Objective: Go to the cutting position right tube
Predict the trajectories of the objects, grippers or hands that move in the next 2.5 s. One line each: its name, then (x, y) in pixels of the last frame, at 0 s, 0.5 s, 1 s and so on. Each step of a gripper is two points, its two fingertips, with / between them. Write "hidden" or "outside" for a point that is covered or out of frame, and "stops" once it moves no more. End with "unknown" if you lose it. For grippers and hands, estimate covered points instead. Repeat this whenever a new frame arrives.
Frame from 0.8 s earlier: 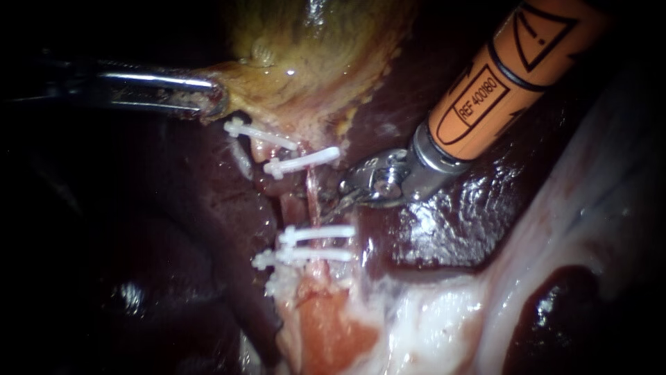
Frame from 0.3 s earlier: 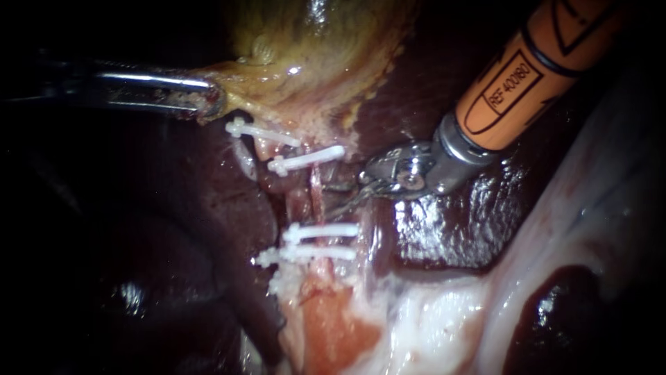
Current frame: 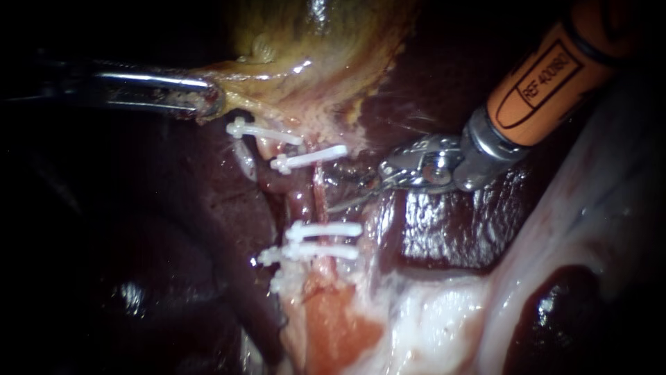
thin pink tube (cystic artery): (321, 205) (318, 208) (316, 210) (313, 211) (305, 213) (300, 215)
white surgical clip: (309, 158) (306, 165) (304, 169) (301, 171) (293, 176) (287, 181)
white surgical clip: (324, 230) (321, 237) (319, 241) (317, 243) (310, 250) (305, 257)
white surgical clip: (321, 250) (318, 257) (316, 261) (314, 263) (308, 270) (304, 277)
right gripper: (326, 182)/(328, 213) (320, 180)/(327, 218) (300, 183)/(307, 226) (265, 191)/(268, 235) (239, 200)/(243, 246) (226, 207)/(233, 255)

